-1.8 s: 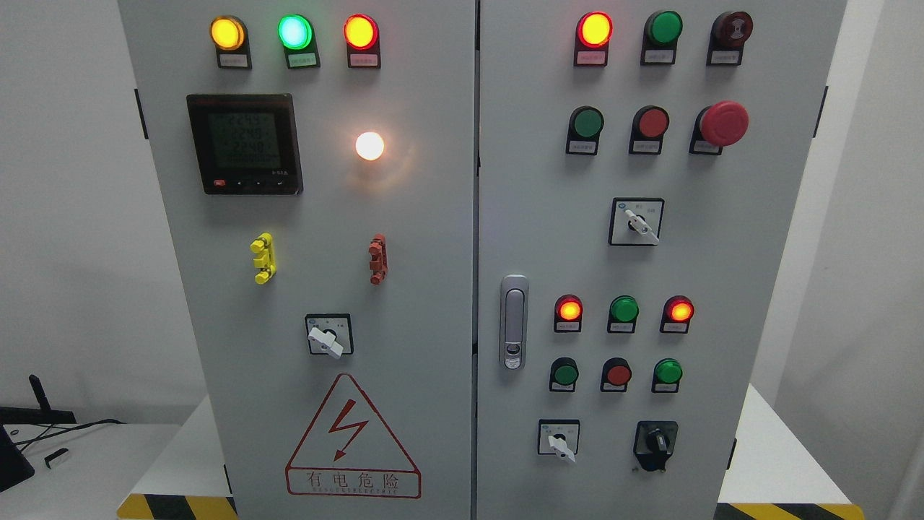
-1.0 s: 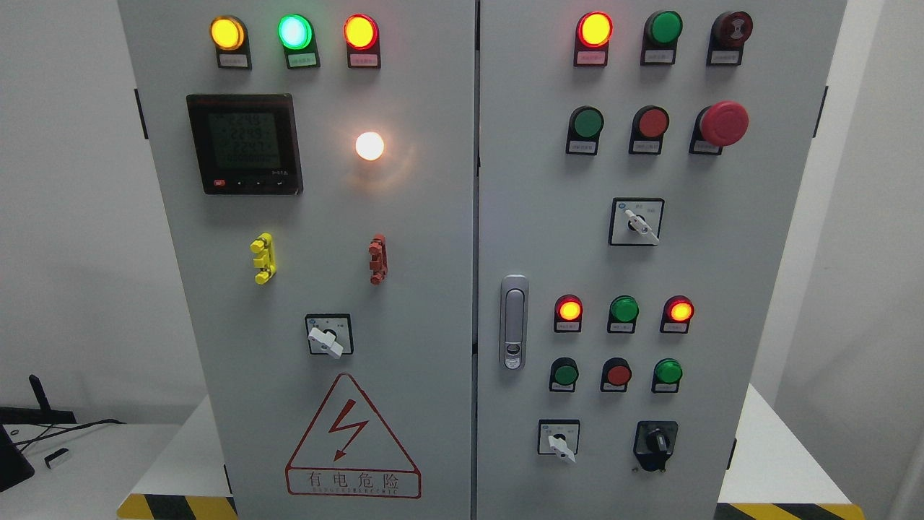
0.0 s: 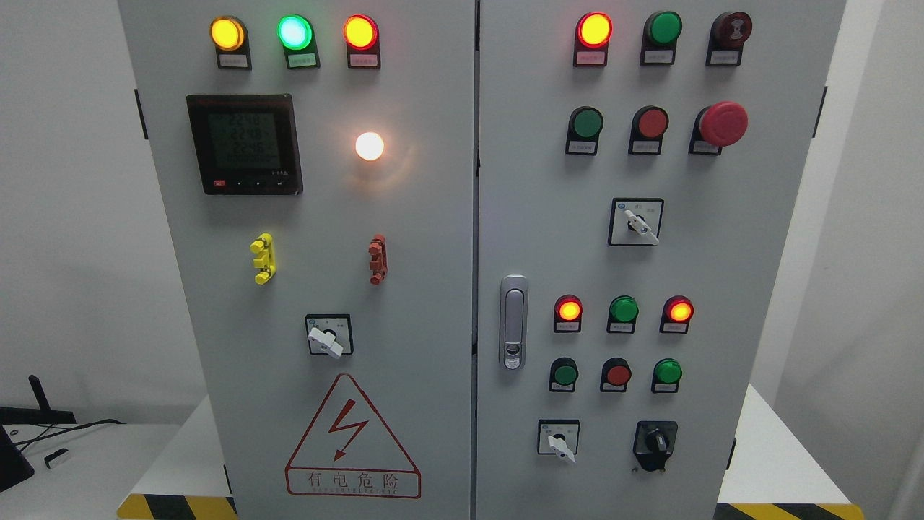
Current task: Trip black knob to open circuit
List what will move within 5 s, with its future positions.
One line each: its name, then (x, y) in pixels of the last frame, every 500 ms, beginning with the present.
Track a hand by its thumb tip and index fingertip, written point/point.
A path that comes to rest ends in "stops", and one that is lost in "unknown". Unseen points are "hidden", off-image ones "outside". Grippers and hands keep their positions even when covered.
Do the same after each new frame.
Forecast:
robot's right hand: outside outside outside outside outside outside outside (736, 519) (732, 506) stops

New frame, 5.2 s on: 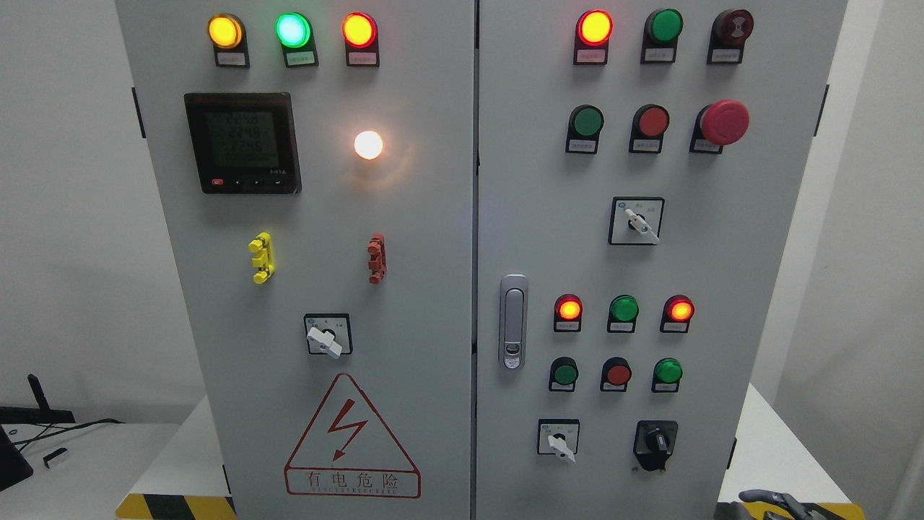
robot hand: (736, 506)/(742, 495) (736, 503)/(744, 497) (732, 500)/(739, 497) (723, 480)/(729, 472) (713, 468)/(717, 459) (697, 463)/(701, 454) (678, 462)/(685, 456) (671, 462)/(678, 456) (668, 462)/(673, 455) stops

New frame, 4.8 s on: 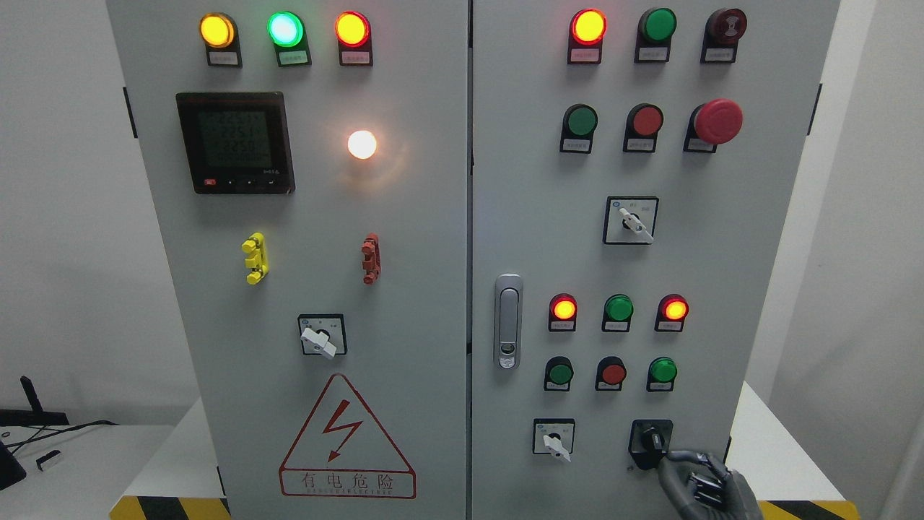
robot hand: (664, 462)/(668, 455) (662, 464)/(665, 456) (658, 465)/(662, 456) (652, 466)/(661, 456) (647, 467)/(660, 456) (644, 468)/(659, 457) (641, 469)/(656, 459) (638, 469)/(651, 460) (634, 469)/(647, 460) stops

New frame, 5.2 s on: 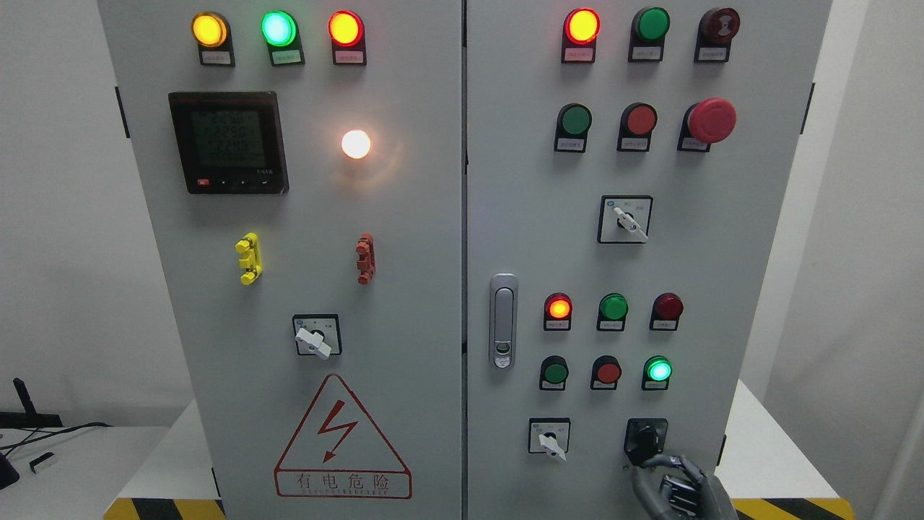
robot hand: (637, 471)/(644, 462) (642, 473)/(649, 463) (644, 475)/(652, 465) (646, 475)/(654, 465) (650, 475)/(657, 466) (654, 475)/(660, 467) (659, 476)/(665, 468) (670, 495)/(676, 486) outside outside outside

